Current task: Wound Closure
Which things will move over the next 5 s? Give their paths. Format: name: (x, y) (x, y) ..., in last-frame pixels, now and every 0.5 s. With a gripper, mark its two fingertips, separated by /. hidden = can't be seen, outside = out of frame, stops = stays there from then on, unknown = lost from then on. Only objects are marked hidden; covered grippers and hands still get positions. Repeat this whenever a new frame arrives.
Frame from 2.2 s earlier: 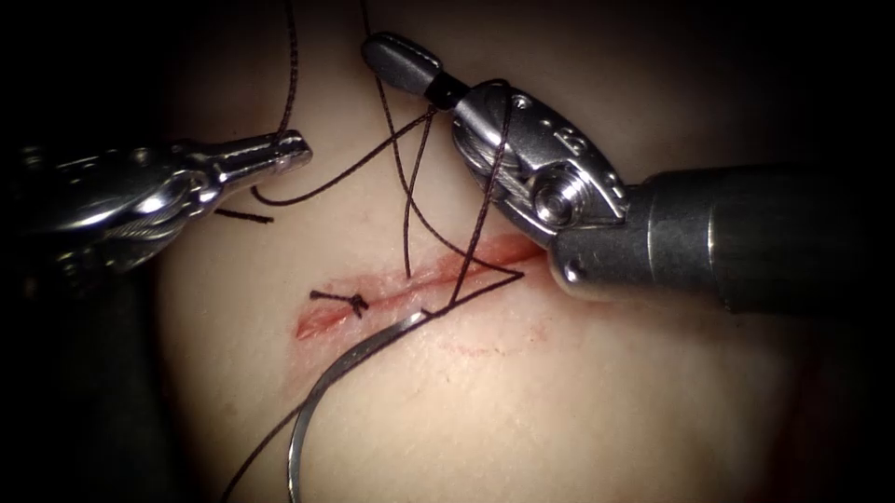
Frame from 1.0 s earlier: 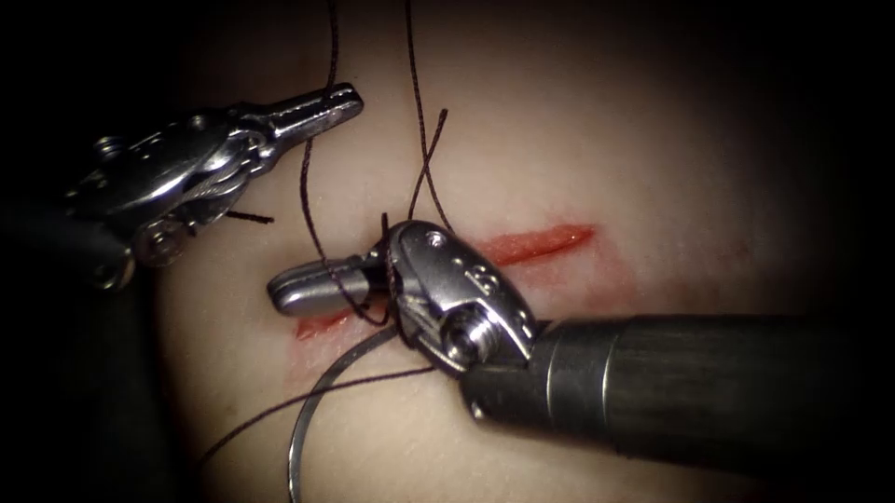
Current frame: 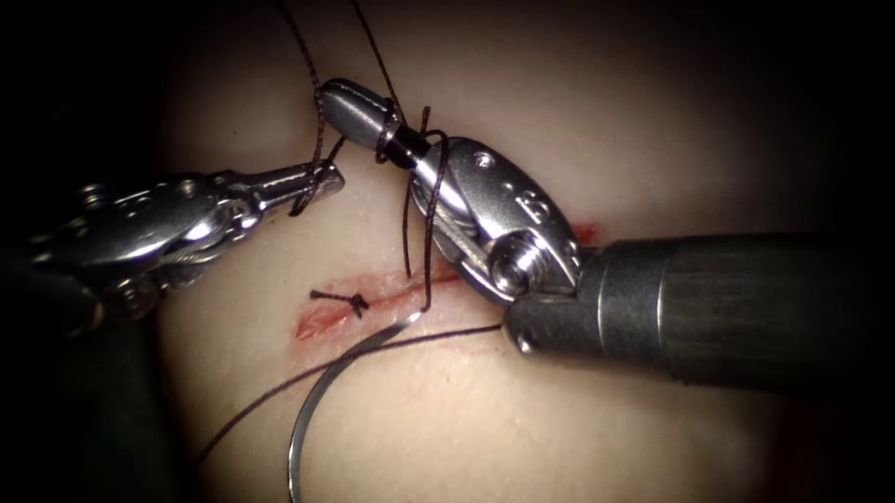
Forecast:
black suture thread: (392, 210) (396, 216) (398, 233) (400, 257) (407, 249) (414, 245) (411, 231) (411, 231) (409, 233) (413, 250) (421, 260)
left gripper: (334, 168)/(341, 183) (351, 181)/(357, 196) (365, 213)/(368, 228) (376, 258)/(376, 272) (397, 271)/(397, 284) (399, 271)/(400, 285) (400, 270)/(401, 284) (400, 270)/(403, 284) (297, 53)/(299, 66) outside (337, 0)/(340, 3)
right gripper: (319, 94)/(324, 85) (346, 120)/(352, 111) (371, 165)/(379, 157) (396, 222)/(404, 215) (422, 180)/(431, 175) (389, 184)/(456, 168) (365, 156)/(431, 141) (382, 137)/(390, 133) (409, 196)/(416, 190) (433, 264)/(439, 256) (461, 280)/(465, 270)

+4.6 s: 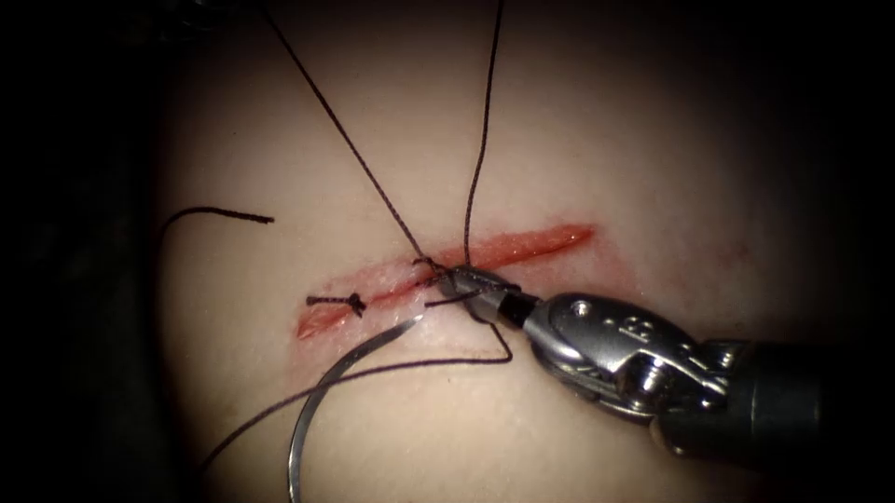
black suture thread: (414, 254) (422, 261) (435, 288) (435, 292) (436, 282) (435, 275) (431, 272) (427, 269) (428, 267) (432, 266) (439, 267)
curved metal needle: (327, 383) (327, 383) (327, 386) (323, 388) (321, 391) (319, 394) (318, 396) (317, 397) (310, 414) (300, 441) hidden
left gripper: outside (337, 0)/(340, 3) (350, 21)/(350, 34) outside outside outside outside outside outside outside outside
right gripper: (438, 278)/(443, 270) (467, 281)/(470, 270) (459, 395)/(459, 381) (444, 462)/(444, 448) (445, 472)/(445, 458) (447, 472)/(447, 458) (443, 469)/(443, 456) (439, 466)/(439, 454) (441, 473)/(441, 461) (446, 487)/(446, 474) (453, 499)/(453, 492)

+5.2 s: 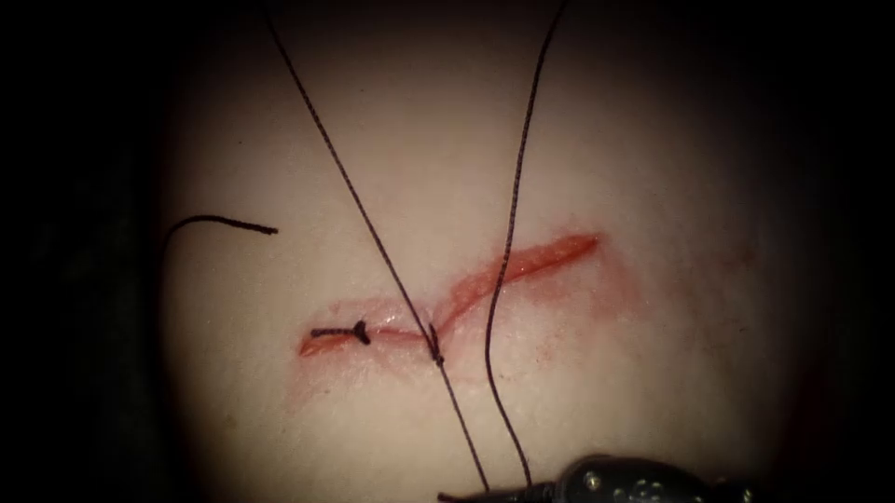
black suture thread: (442, 268) (422, 268) (426, 273) (432, 259) (418, 244) (403, 232) stops
left gripper: outside outside outside outside outside (296, 25)/(296, 51) (289, 85)/(287, 202) (314, 133)/(316, 297) (366, 135)/(381, 278) (401, 196)/(404, 236) (379, 200)/(378, 215)
right gripper: (456, 501)/(456, 500) (437, 487)/(437, 476) (461, 485)/(478, 497) (479, 433)/(485, 425) (463, 415)/(478, 361) (444, 411)/(472, 319) (442, 417)/(469, 326) (440, 423)/(467, 332) (436, 430)/(465, 337) (445, 432)/(471, 337) (502, 390)/(542, 321)

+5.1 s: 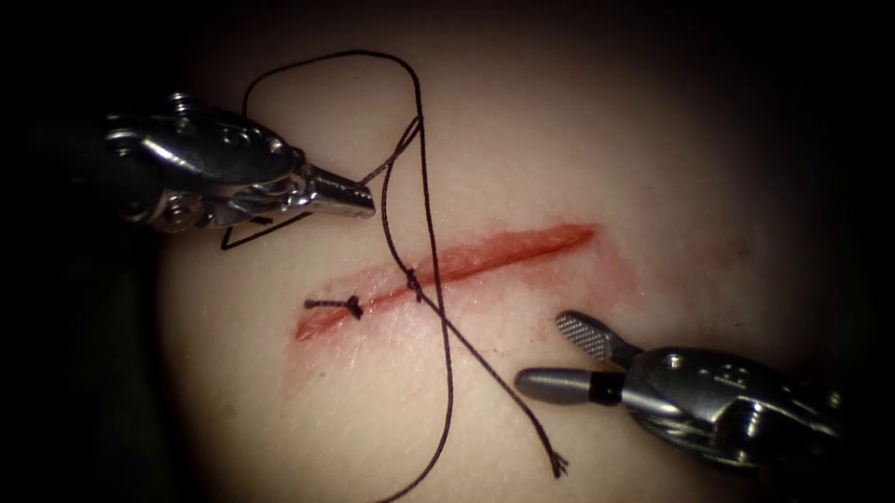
left gripper: (372, 197)/(371, 211) (368, 186)/(368, 201) (369, 186)/(370, 201) (354, 132)/(355, 145) (333, 48)/(333, 57) (335, 27)/(335, 36) (338, 16)/(337, 26) (339, 23)/(337, 34) (334, 22)/(331, 34) (326, 15)/(323, 27) (325, 20)/(324, 31)
right gripper: (516, 380)/(559, 317) (519, 395)/(551, 347) (499, 391)/(512, 369) (491, 414)/(494, 405) (470, 442)/(473, 434) (450, 455)/(454, 447) (436, 464)/(440, 456) (436, 469)/(441, 461) (440, 472)/(444, 464) (439, 475)/(443, 466) (450, 483)/(451, 468)

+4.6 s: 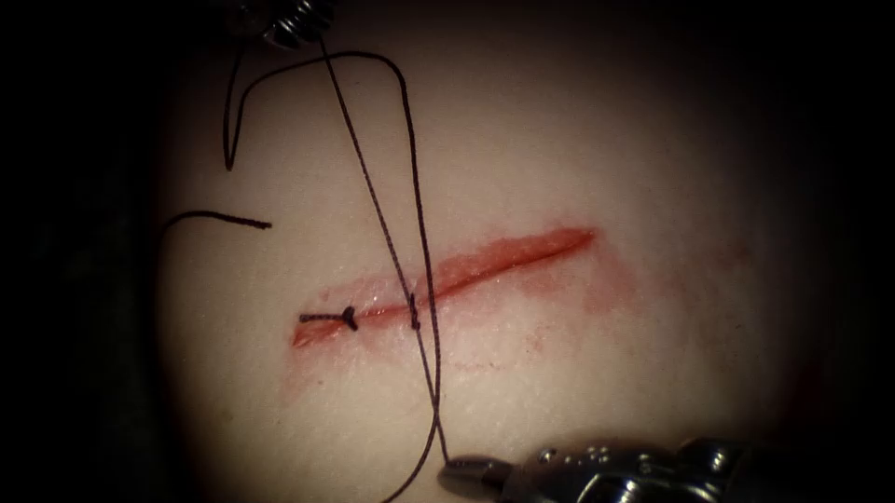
black suture thread: (379, 228) (381, 230) (384, 233) (386, 239) (384, 259) (380, 278) (378, 285) (375, 292) (380, 301) (387, 302) (392, 303)
left gripper: (324, 14)/(322, 25) (325, 21)/(324, 32) (325, 29)/(327, 39) (324, 62)/(326, 72) (326, 180)/(326, 192) (373, 233)/(371, 246) (383, 274)/(380, 286) (394, 315)/(390, 326) (380, 295)/(376, 307) (404, 271)/(400, 284) (431, 274)/(425, 288)
right gripper: (439, 475)/(443, 467) (453, 485)/(453, 468) (467, 495)/(463, 470) (474, 469)/(469, 441) (431, 321)/(434, 311) (330, 272)/(334, 263) (320, 272)/(324, 262) (311, 271)/(314, 261) (344, 337)/(346, 328) (401, 391)/(398, 383) (435, 407)/(429, 400)

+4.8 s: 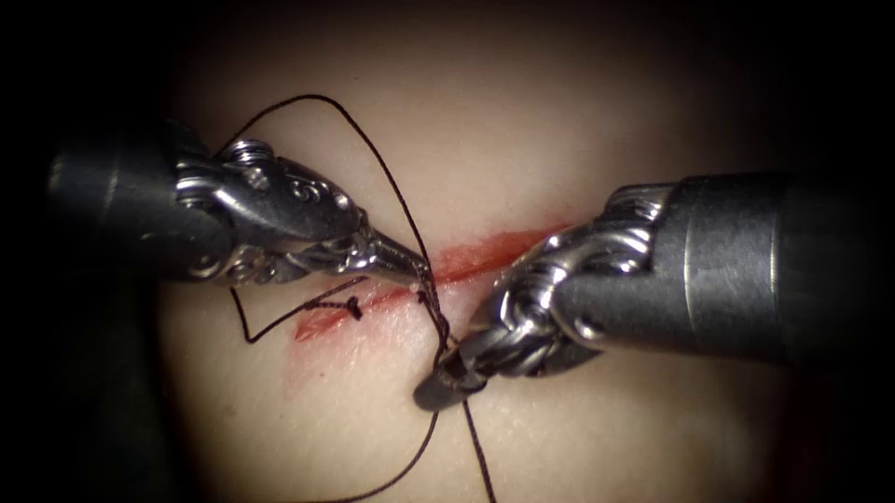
black suture thread: (392, 302) (394, 305) (396, 309) (392, 309) (391, 311) (394, 312) (392, 308) (380, 293) (373, 286) (374, 304) (375, 305)
left gripper: (428, 268)/(422, 282) (436, 283)/(430, 296) (443, 298)/(438, 309) (443, 300)/(438, 311) (444, 303)/(439, 314) (439, 304)/(433, 315) (408, 333)/(403, 345) (375, 416)/(371, 430) (359, 481)/(355, 495) outside outside
right gripper: (422, 405)/(417, 398) (454, 409)/(447, 402) (485, 414)/(477, 407) (467, 423)/(456, 412) (451, 436)/(461, 420) (464, 436)/(468, 425) (460, 395)/(452, 387) (431, 293)/(424, 284) (410, 207)/(404, 198) (402, 184)/(396, 175) (411, 184)/(404, 175)

